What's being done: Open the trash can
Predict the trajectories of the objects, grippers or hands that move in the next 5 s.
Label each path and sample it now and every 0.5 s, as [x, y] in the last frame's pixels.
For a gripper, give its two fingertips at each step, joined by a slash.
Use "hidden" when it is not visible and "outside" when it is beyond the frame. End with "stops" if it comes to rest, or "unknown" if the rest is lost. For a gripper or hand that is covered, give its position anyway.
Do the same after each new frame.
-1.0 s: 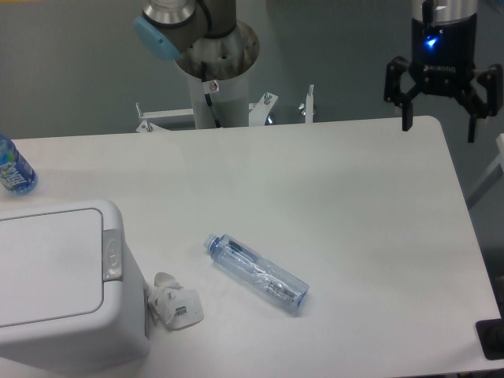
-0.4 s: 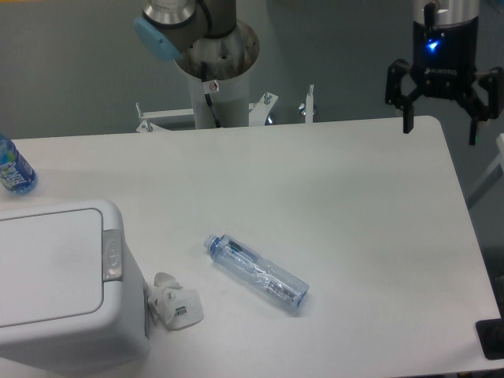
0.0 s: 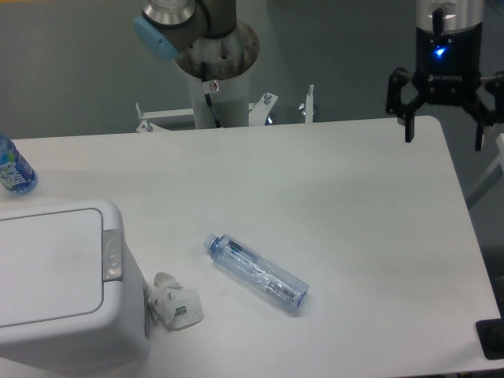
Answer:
gripper: [476, 145]/[411, 138] [471, 177]/[400, 177] [449, 208]/[379, 218] [374, 241]/[308, 251] [311, 257]/[252, 265] [262, 265]/[206, 267] [220, 260]/[161, 258] [189, 255]/[130, 251] [184, 258]/[124, 255] stops

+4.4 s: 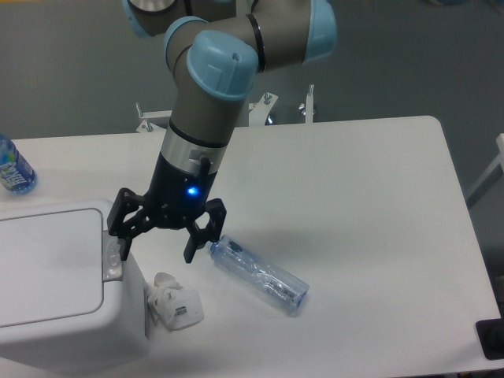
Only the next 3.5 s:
gripper: [185, 259]/[126, 256] [183, 259]/[125, 256] [183, 258]/[125, 256] [184, 260]/[125, 258] [185, 260]/[126, 258] [229, 256]/[160, 252] [358, 222]/[286, 228] [421, 190]/[355, 187]

